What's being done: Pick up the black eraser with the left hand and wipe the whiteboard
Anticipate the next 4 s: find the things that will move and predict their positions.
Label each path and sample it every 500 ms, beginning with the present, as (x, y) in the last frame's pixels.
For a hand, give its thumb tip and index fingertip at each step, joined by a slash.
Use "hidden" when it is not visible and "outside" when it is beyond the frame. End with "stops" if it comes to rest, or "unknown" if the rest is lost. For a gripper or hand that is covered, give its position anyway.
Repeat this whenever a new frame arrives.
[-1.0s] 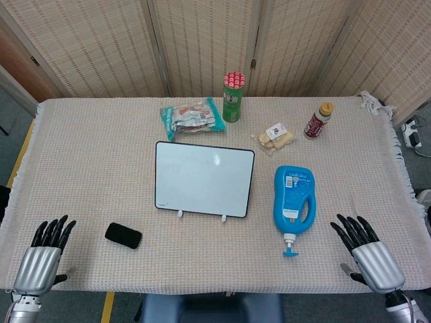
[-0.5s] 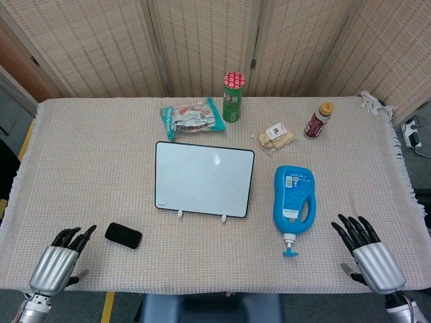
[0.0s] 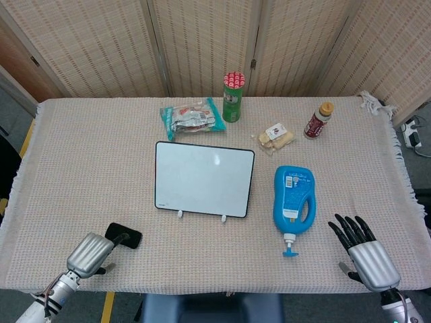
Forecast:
black eraser: (123, 236) (123, 236) (123, 236) (126, 232) (147, 222) (182, 208) (196, 195) stops
left robot hand: (105, 271)/(128, 237) (111, 260)/(132, 230) (114, 253)/(132, 227) (116, 248)/(132, 223) (139, 239)/(152, 214) (178, 222)/(189, 201) (194, 207)/(204, 188) (196, 205)/(205, 186) (198, 210)/(210, 186)
right robot hand: (348, 273)/(329, 223) (348, 274)/(328, 224) (347, 275)/(328, 224) (347, 275)/(327, 225) (348, 277)/(328, 227) (352, 281)/(331, 229) (357, 283)/(335, 229) stops

